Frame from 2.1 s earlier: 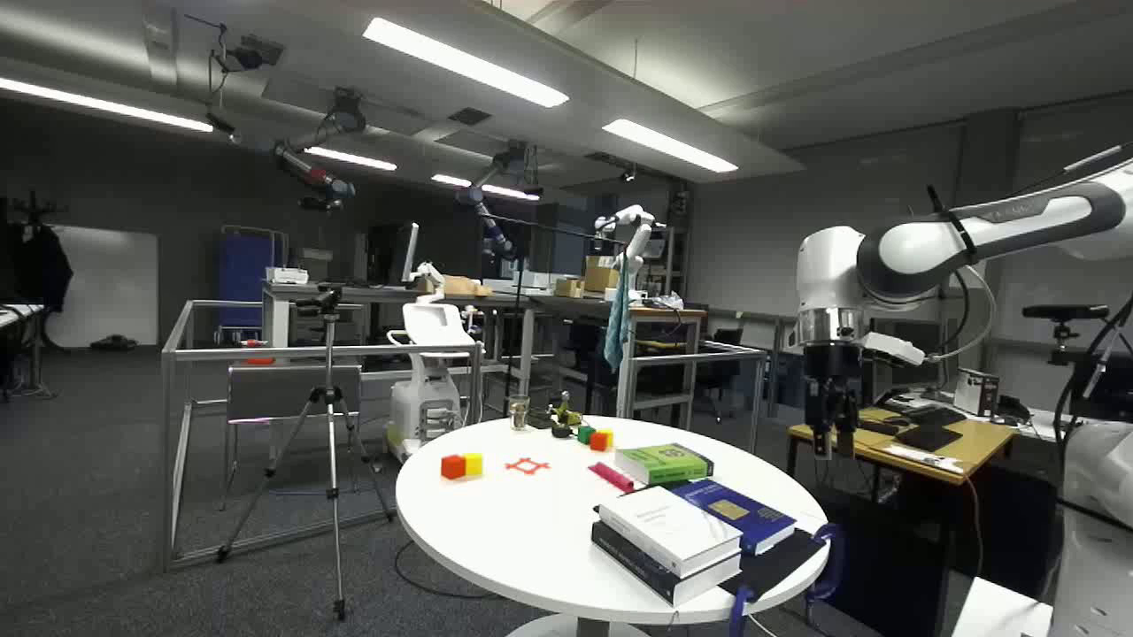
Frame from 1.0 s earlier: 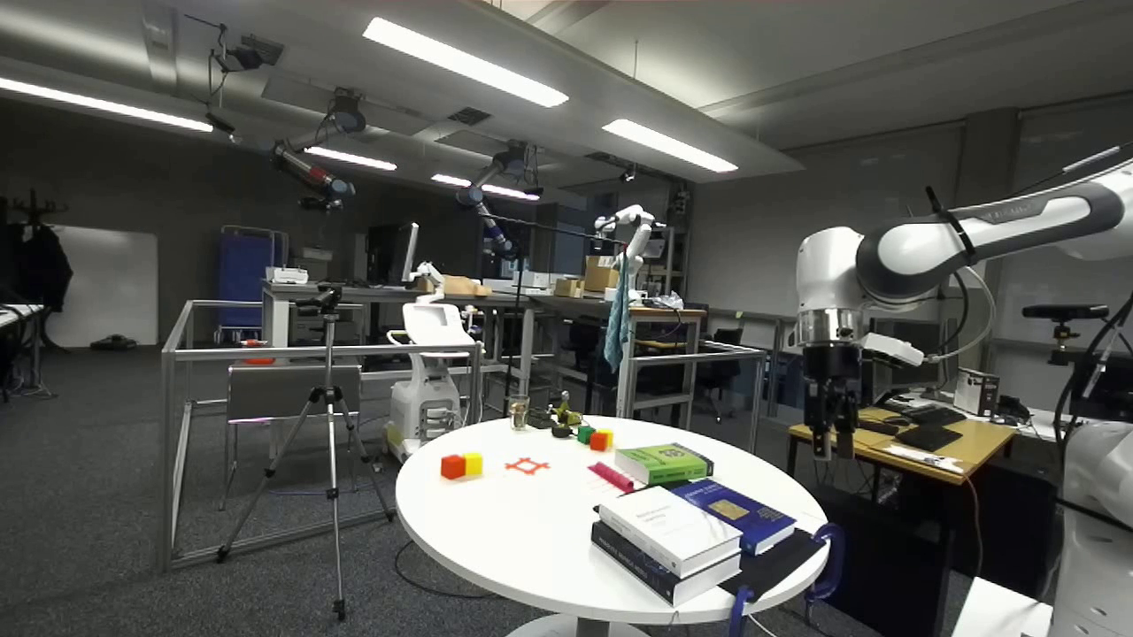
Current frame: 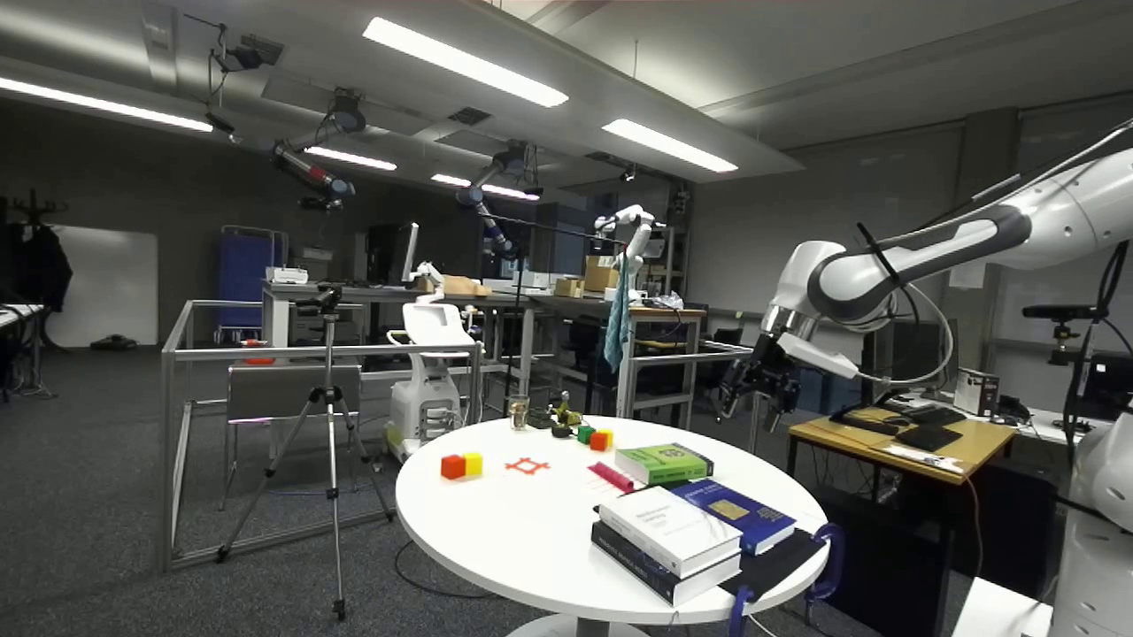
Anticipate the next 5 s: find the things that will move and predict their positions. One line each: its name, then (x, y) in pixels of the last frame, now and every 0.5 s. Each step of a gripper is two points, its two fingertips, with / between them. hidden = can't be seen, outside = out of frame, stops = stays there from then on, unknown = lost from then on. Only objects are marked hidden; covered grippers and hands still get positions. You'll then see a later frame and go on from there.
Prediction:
gripper: (764, 429)/(726, 417) (744, 418)/(705, 401) (732, 428)/(696, 408) (729, 445)/(694, 424) (730, 459)/(697, 437) (732, 463)/(701, 441) (731, 465)/(699, 443) (733, 478)/(701, 455) (737, 496)/(706, 474) (729, 509)/(700, 487) (719, 511)/(691, 490)

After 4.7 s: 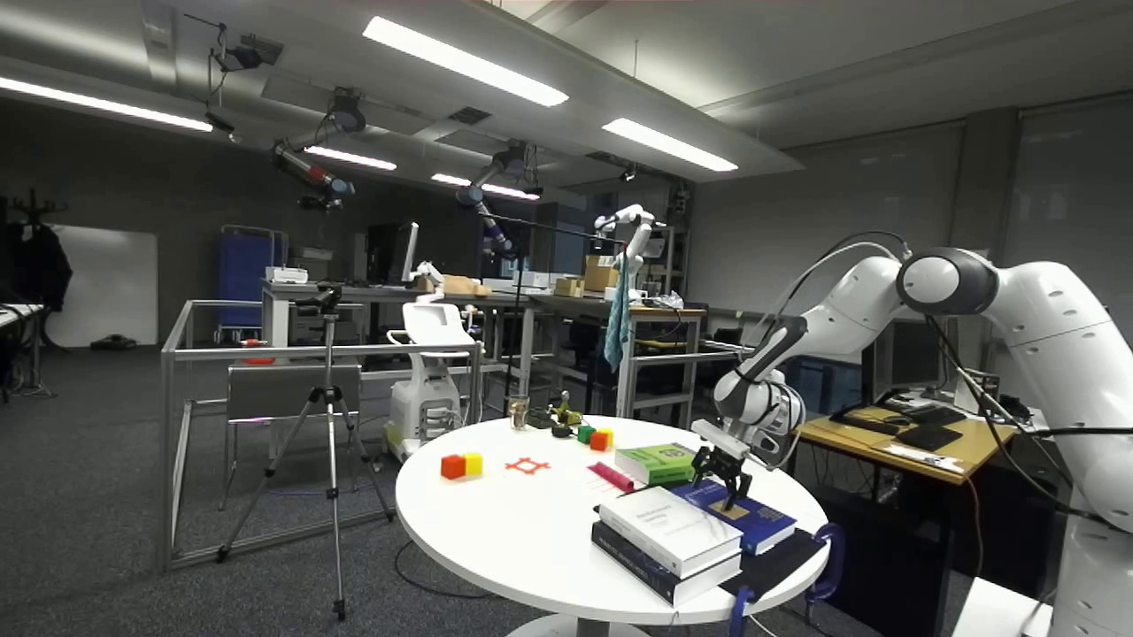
gripper: (723, 510)/(696, 488) (716, 513)/(688, 492) (711, 513)/(684, 492) (714, 518)/(687, 498) (714, 526)/(686, 506) (713, 530)/(685, 510) (710, 532)/(682, 512) (708, 528)/(680, 508) (708, 525)/(681, 505) (714, 519)/(687, 499) (718, 515)/(693, 495)

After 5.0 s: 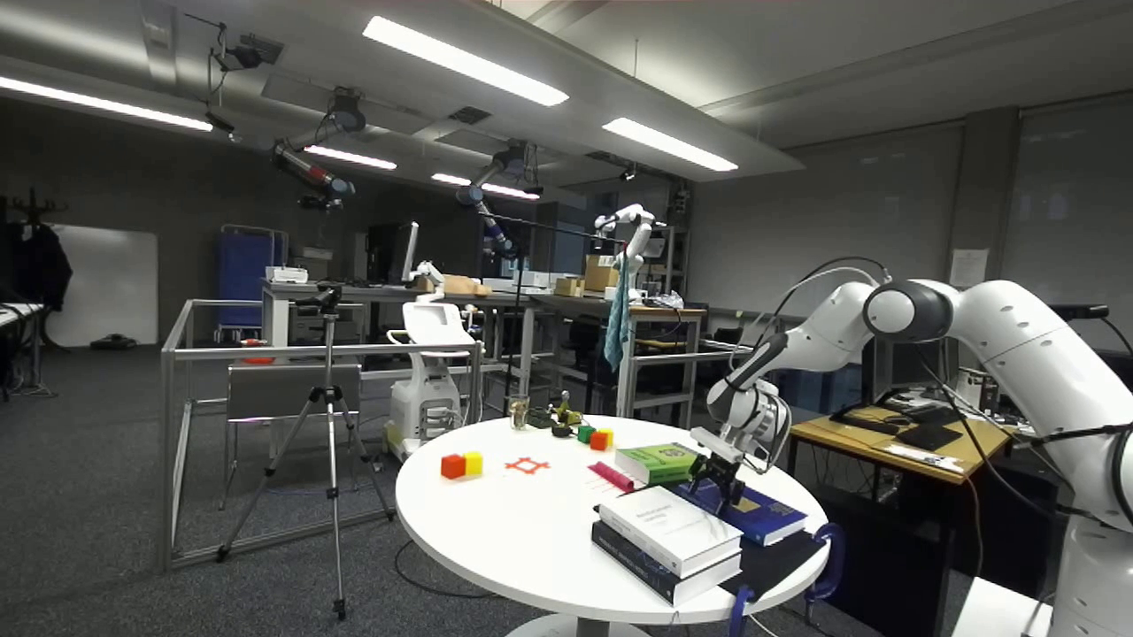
gripper: (718, 515)/(693, 495) (722, 512)/(697, 492) (726, 511)/(701, 491) (731, 510)/(706, 490) (736, 506)/(712, 486) (737, 495)/(714, 475) (740, 489)/(718, 469) (738, 496)/(714, 477) (736, 506)/(709, 489) (737, 519)/(710, 502) (741, 518)/(714, 501)

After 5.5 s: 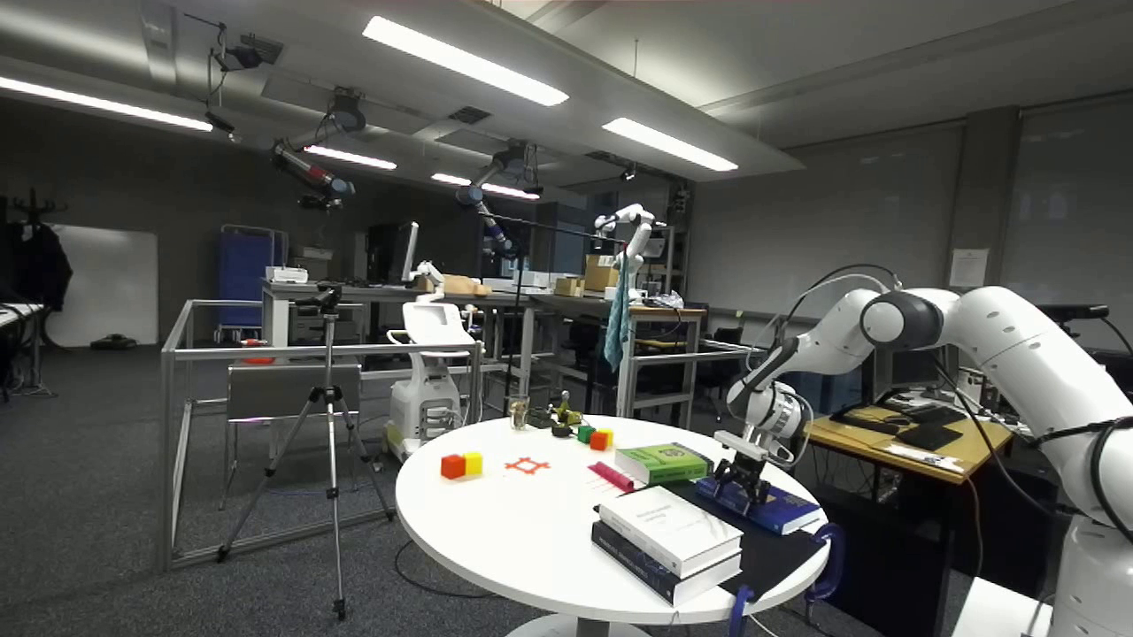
gripper: (746, 516)/(719, 499) (750, 515)/(722, 498) (755, 509)/(727, 492) (756, 501)/(730, 484) (758, 499)/(732, 481) (763, 501)/(734, 485) (767, 502)/(737, 487) (768, 504)/(738, 489) (765, 506)/(735, 492) stops

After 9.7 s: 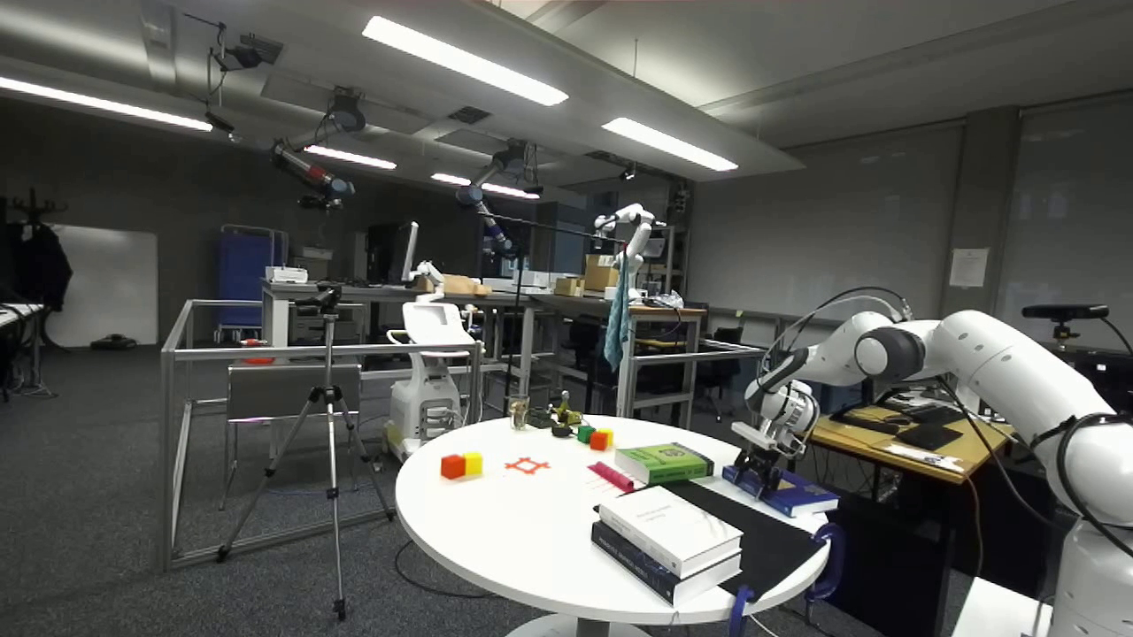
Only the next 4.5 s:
blue hardcover book: (779, 490) (783, 487) (785, 487) (786, 487) (786, 487) (788, 487) (793, 488) (797, 489) stops
gripper: (759, 500)/(738, 484) (758, 498)/(740, 481) (756, 495)/(742, 478) (753, 494)/(741, 476) (753, 493)/(742, 475) (755, 494)/(744, 476) (758, 494)/(747, 476) (762, 495)/(752, 476) (768, 495)/(758, 477) (772, 493)/(762, 475)

